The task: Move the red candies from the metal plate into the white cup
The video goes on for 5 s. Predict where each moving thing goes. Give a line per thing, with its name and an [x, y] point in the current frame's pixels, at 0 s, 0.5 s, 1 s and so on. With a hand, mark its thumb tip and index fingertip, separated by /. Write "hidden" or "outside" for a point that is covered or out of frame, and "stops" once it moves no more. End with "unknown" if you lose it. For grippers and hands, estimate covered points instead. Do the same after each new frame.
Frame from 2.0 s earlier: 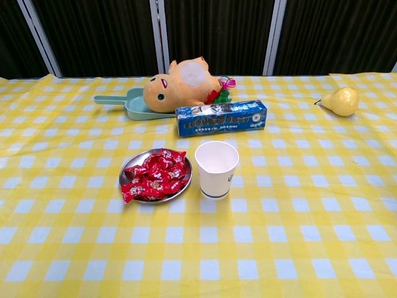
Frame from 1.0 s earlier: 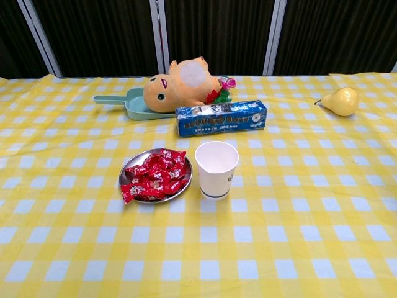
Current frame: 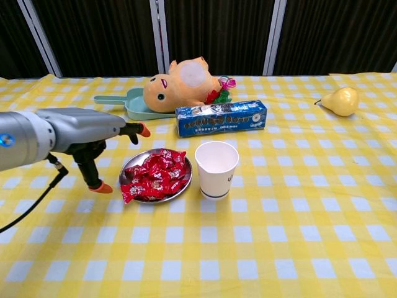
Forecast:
red wrapped candy: [151, 163] [151, 163] [150, 164] [144, 169] [133, 138] [173, 120] [205, 125] [220, 137] hidden hidden hidden
red wrapped candy: [153, 184] [153, 184] [151, 185] [145, 180] [136, 149] [175, 132] [207, 138] [217, 150] [214, 165] [213, 173] [213, 173]
red wrapped candy: [132, 191] [132, 191] [133, 189] [130, 188] [139, 191] stops
red wrapped candy: [165, 159] [165, 159] [164, 162] [161, 171] stops
red wrapped candy: [136, 171] [136, 171] [136, 171] [125, 172] stops
red wrapped candy: [158, 174] [158, 174] [156, 175] [153, 178] [148, 180] stops
red wrapped candy: [173, 186] [173, 186] [173, 186] [163, 186] [166, 186] stops
red wrapped candy: [177, 173] [177, 173] [177, 173] [184, 177] stops
robot hand: [112, 191]/[149, 135] [141, 194]/[171, 149] [144, 199]/[169, 156] [142, 188]/[152, 172] [132, 157]/[142, 142] [172, 140]/[181, 126] [203, 146]/[211, 131] [213, 157]/[221, 138] [214, 157]/[224, 133] [184, 157]/[203, 120] [130, 184]/[158, 138]

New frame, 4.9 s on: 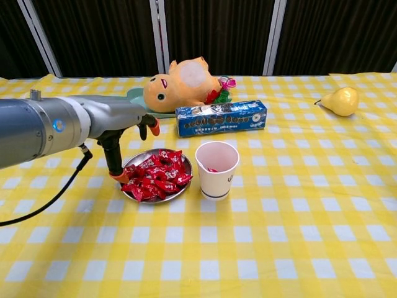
red wrapped candy: [140, 191] [142, 191] [146, 186] [148, 178] [147, 145] [186, 126] [205, 148] [223, 169] stops
red wrapped candy: [158, 171] [158, 171] [155, 173] [152, 166] [152, 132] [161, 176] stops
red wrapped candy: [153, 191] [154, 191] [155, 191] [155, 185] [158, 155] [147, 190] [147, 190] [147, 190] [147, 190] [147, 190] [151, 188]
red wrapped candy: [127, 173] [127, 173] [121, 176] [120, 176] [122, 176] stops
red wrapped candy: [148, 181] [148, 181] [138, 178] [133, 176] stops
red wrapped candy: [174, 159] [174, 159] [176, 166] [176, 166] [176, 166] [182, 165] [182, 165] [182, 165] [182, 165] [182, 165] [185, 170]
red wrapped candy: [166, 186] [166, 186] [166, 187] [169, 184] [161, 193] [163, 192] [163, 192] [163, 192] [163, 192] [163, 192] [167, 192]
robot hand: [128, 181]/[156, 135] [140, 195]/[164, 149] [147, 196]/[160, 168] [148, 188]/[154, 170] [148, 153]/[153, 135] [192, 132]/[192, 117] [211, 152]/[214, 132] [218, 156]/[230, 127] [162, 160]/[180, 127] [143, 181]/[166, 142] [152, 191]/[169, 160]

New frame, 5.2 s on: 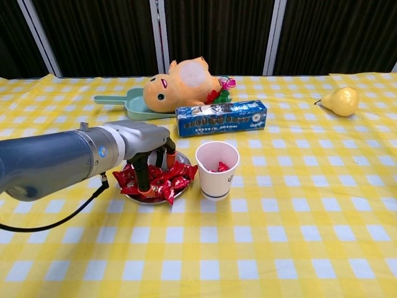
red wrapped candy: [163, 179] [163, 173] [161, 147] [211, 120] [222, 140] [221, 151] [219, 152] [220, 162] stops
red wrapped candy: [153, 187] [153, 172] [151, 145] [198, 119] [208, 139] [209, 149] [207, 150] [209, 161] stops
red wrapped candy: [187, 171] [179, 170] stops
robot hand: [155, 195]/[170, 168] [153, 181]/[158, 166] [151, 153]/[156, 139] [197, 129]/[203, 112] [209, 149]/[214, 132] [209, 159]/[213, 143] [207, 158]/[212, 142] [211, 162]/[218, 141] [208, 160]/[220, 128] [187, 143]/[202, 107] [124, 165]/[143, 132]

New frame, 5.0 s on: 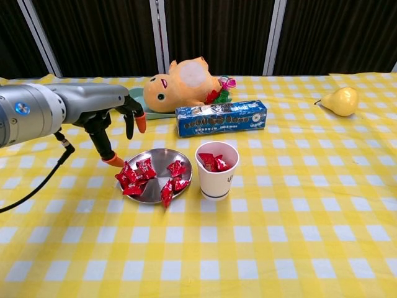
red wrapped candy: [125, 175] [129, 175] [138, 176] [143, 175] [144, 161] [173, 127] [207, 136] [227, 153] [231, 156] stops
red wrapped candy: [136, 176] [137, 177] [146, 180] [153, 186] stops
red wrapped candy: [146, 168] [147, 168] [151, 168] [154, 166] stops
robot hand: [124, 165]/[143, 132] [123, 179]/[138, 151] [139, 185]/[149, 165] [146, 183]/[149, 173] [148, 169]/[151, 160] [179, 136]/[181, 125] [211, 144]/[213, 134] [216, 163]/[226, 137] [177, 136]/[189, 107] [157, 175]/[171, 150] [158, 193]/[174, 165]

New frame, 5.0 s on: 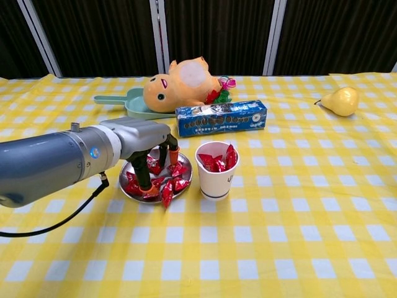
red wrapped candy: [154, 188] [155, 187] [155, 187] [153, 187] [153, 176] [169, 146] [207, 140] [224, 159] [220, 160] stops
robot hand: [158, 193]/[174, 165] [154, 195]/[169, 169] [149, 197]/[160, 176] [149, 195]/[156, 179] [149, 180]/[153, 169] [165, 150]/[169, 139] [203, 144]/[208, 129] [210, 156]/[218, 134] [179, 147]/[193, 121] [165, 173]/[179, 148] [166, 187]/[179, 162]

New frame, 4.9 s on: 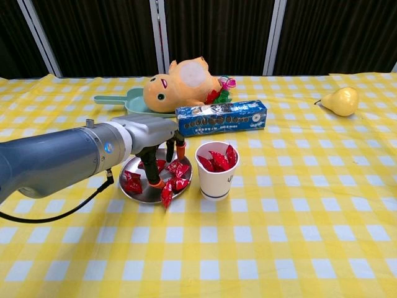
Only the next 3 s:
red wrapped candy: [178, 168] [176, 176] [172, 180] [170, 161] [181, 124] [208, 145] [210, 153]
red wrapped candy: [167, 194] [167, 196] [159, 199] stops
robot hand: [166, 187]/[181, 160] [165, 188]/[175, 172] [160, 189]/[165, 179] [164, 171]/[163, 163] [175, 132]/[173, 124] [201, 149]/[202, 140] [211, 153]/[221, 125]

